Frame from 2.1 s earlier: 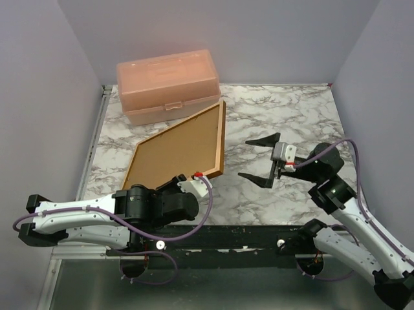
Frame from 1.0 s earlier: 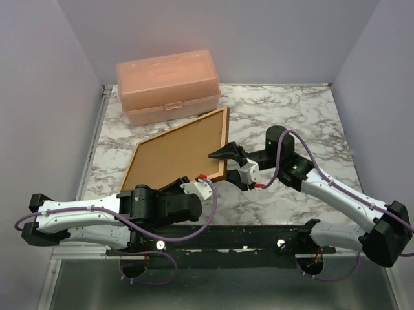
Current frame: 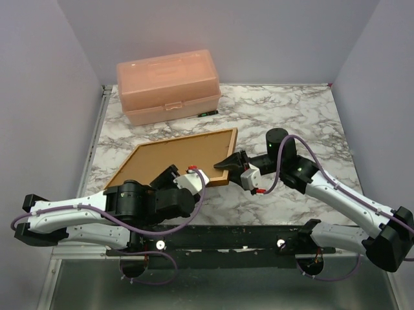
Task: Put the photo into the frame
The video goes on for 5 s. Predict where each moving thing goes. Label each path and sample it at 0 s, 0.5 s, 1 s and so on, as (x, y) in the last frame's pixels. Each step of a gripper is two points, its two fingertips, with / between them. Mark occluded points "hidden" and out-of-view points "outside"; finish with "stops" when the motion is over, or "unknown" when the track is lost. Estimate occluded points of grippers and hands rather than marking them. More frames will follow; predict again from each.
wooden picture frame with landscape photo: (177, 162) (175, 164) (171, 166) (175, 161) (184, 158) (189, 163) (190, 168) (191, 173) stops
robot's left gripper: (170, 179)/(184, 196) (162, 155)/(189, 173) (159, 159)/(186, 173) (178, 176)/(202, 188) (192, 188)/(214, 191) (182, 201)/(201, 195) (176, 207)/(197, 199) (175, 206)/(195, 198) (172, 207)/(193, 199) (165, 205)/(185, 196) (165, 209)/(184, 200)
robot's right gripper: (216, 175)/(214, 168) (218, 179)/(216, 172) (223, 182)/(221, 174) (220, 169)/(222, 163) (230, 168)/(233, 167) (234, 178)/(237, 179) (237, 189)/(246, 194) (236, 184)/(252, 191) (234, 179)/(253, 181) (233, 161)/(252, 163) (225, 164)/(241, 167)

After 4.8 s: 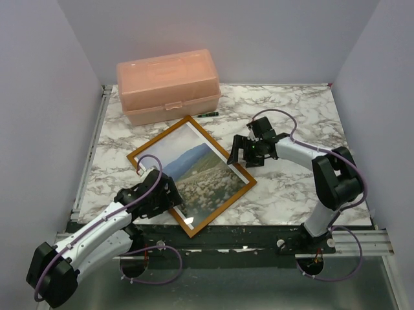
wooden picture frame with landscape photo: (191, 174) (192, 176) (197, 182) (206, 186) (216, 184) (225, 182) (230, 177) (230, 176) (230, 175) (229, 174) (228, 172)
robot's left gripper: (162, 210)/(182, 201) (167, 208)/(185, 200) (164, 211)/(180, 204) (169, 209)/(185, 204) (178, 205)/(195, 202) (184, 196)/(202, 195) (189, 192)/(206, 191) (189, 191)/(208, 189) (189, 189)/(209, 188) (189, 187)/(209, 186) (188, 185)/(209, 183)
robot's right gripper: (228, 163)/(246, 166) (227, 167)/(242, 170) (231, 184)/(246, 187) (240, 200)/(255, 205) (245, 204)/(263, 210) (248, 201)/(268, 207) (252, 193)/(272, 199) stops

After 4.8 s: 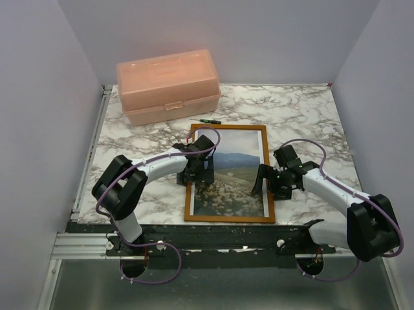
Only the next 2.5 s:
robot's left gripper: (188, 185)/(210, 184) (186, 171)/(208, 167) (174, 146)/(195, 145) (132, 155)/(155, 150) (127, 146)/(150, 143) (128, 143)/(152, 142)
robot's right gripper: (252, 193)/(271, 198) (248, 178)/(267, 183) (250, 155)/(269, 159) (277, 155)/(299, 159) (277, 149)/(298, 152) (285, 140)/(306, 144)

